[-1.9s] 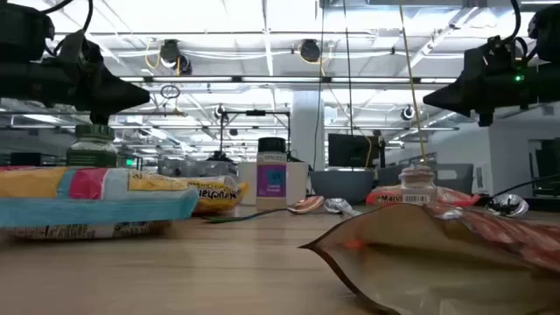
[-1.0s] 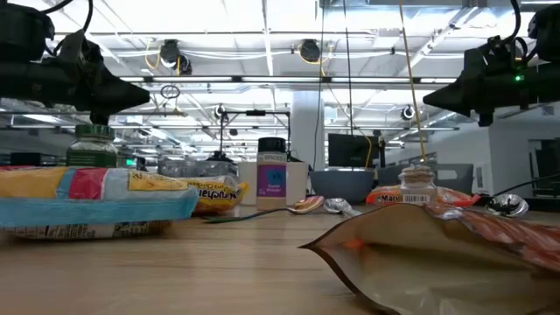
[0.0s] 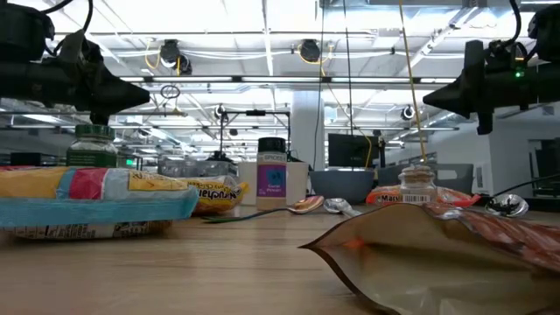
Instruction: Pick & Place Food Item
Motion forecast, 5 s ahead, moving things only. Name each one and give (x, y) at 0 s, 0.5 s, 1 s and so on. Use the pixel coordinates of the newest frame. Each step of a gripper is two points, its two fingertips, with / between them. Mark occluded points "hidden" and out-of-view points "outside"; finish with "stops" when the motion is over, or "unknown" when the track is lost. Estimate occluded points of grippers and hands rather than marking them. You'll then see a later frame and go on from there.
robot's left gripper: (152, 99)/(151, 94) (152, 99)/(151, 94) (153, 84)/(152, 78) (148, 49)/(146, 42) outside (163, 1)/outside (186, 31)/(185, 24) (226, 22)/outside (249, 33)/(251, 0) (176, 89)/(179, 69) (155, 106)/(144, 93)
robot's right gripper: (422, 119)/(422, 119) (421, 116)/(421, 116) (407, 58)/(407, 59) (336, 22)/(336, 23) outside outside outside/(303, 13) outside/(302, 29) outside/(304, 24) outside/(313, 19) outside/(308, 18)

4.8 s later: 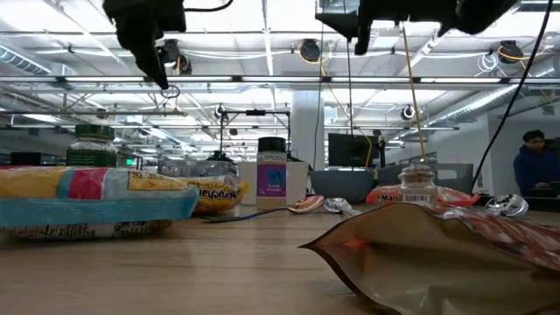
robot's left gripper: (167, 90)/(160, 77) (131, 135)/(120, 120) (172, 132)/(166, 120) (164, 167)/(158, 158) (169, 180)/(164, 175) (169, 189)/(164, 187) (175, 189)/(170, 189) (170, 201)/(163, 204) (166, 209)/(158, 213) stops
robot's right gripper: outside/(314, 16) (300, 3)/(306, 29) (295, 12)/(302, 39) (295, 20)/(302, 46) (295, 21)/(302, 47) (295, 23)/(302, 50) (295, 25)/(302, 52) stops

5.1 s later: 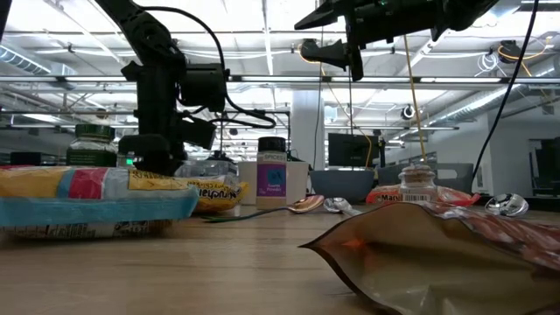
iridescent metal spoon: hidden hidden hidden (170, 131) (182, 67) (193, 15) hidden hidden hidden hidden hidden
robot's left gripper: (162, 212)/(161, 212) (159, 207)/(159, 207) (154, 185)/(154, 185) (199, 123)/(199, 123) (218, 47)/(218, 46) outside outside outside stops
robot's right gripper: (295, 30)/(303, 56) (295, 30)/(303, 56) (295, 30)/(303, 56) (295, 30)/(303, 55) (294, 11)/(299, 33) outside outside outside outside outside outside

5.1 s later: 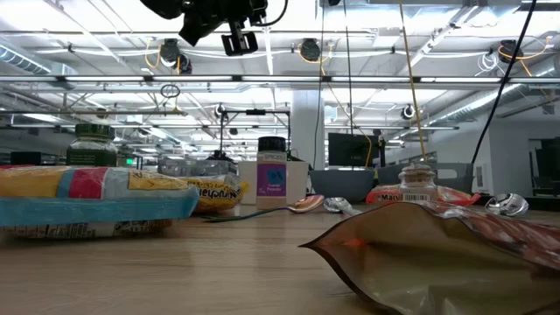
iridescent metal spoon: hidden hidden hidden hidden (244, 3) (272, 9) (288, 26) (294, 34) (296, 27) (295, 19) (296, 15)
robot's left gripper: outside outside outside (264, 5)/outside (251, 18)/outside outside (221, 26)/(223, 10) (232, 34)/(234, 16) (245, 48)/(249, 29) (252, 34)/(255, 13) (260, 27)/(261, 6)
robot's right gripper: outside outside outside outside outside outside (328, 15)/(328, 15) (328, 28)/(328, 28) (332, 25)/(332, 25) (333, 20)/(333, 20) (332, 15)/(332, 15)

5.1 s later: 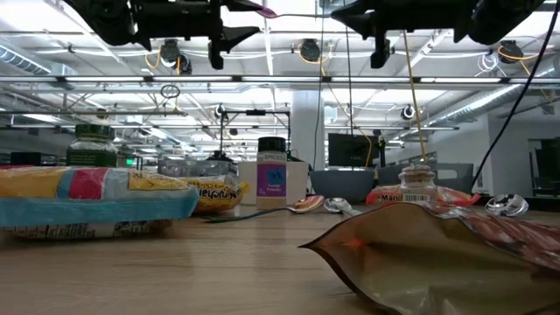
iridescent metal spoon: (296, 15) (288, 23) (287, 19) (287, 19) (287, 20) (286, 20) (286, 18) (285, 17) (275, 19) (244, 39) (211, 79)
robot's left gripper: (260, 25)/(261, 4) (259, 22)/(260, 1) (257, 27)/(259, 7) (258, 29)/(260, 9) (259, 22)/(259, 16) (259, 20)/(259, 19) (260, 19)/(260, 18) (261, 18)/(261, 17) (254, 22)/(254, 21) (222, 38)/(222, 37) (197, 71)/(197, 71)
robot's right gripper: (331, 16)/(331, 16) (325, 24)/(325, 24) (324, 21)/(324, 21) (324, 20)/(324, 20) (324, 20)/(324, 20) (323, 19)/(323, 19) (322, 10)/(323, 21) outside/(324, 21) outside/(331, 7) outside/(338, 16) (343, 7)/(347, 30)

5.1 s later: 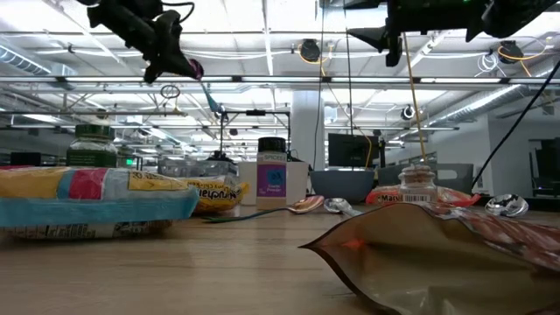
iridescent metal spoon: (205, 88) (203, 113) (192, 144) (189, 152) (204, 153) (192, 168) (193, 172) (189, 184) (188, 187) stops
robot's left gripper: (196, 74)/(196, 74) (202, 96)/(202, 96) (197, 124)/(197, 124) (197, 136)/(197, 136) (212, 134)/(213, 134) (204, 153)/(204, 153) (210, 161)/(210, 161) (208, 172)/(208, 171) (214, 174)/(215, 173) (212, 174)/(214, 173) (219, 157)/(225, 153)
robot's right gripper: (343, 9)/(347, 31) (341, 18)/(346, 39) (340, 23)/(345, 45) (340, 28)/(345, 50) (339, 30)/(345, 51) (339, 33)/(345, 54) (338, 37)/(345, 58) (339, 44)/(346, 64) (339, 48)/(346, 68) stops

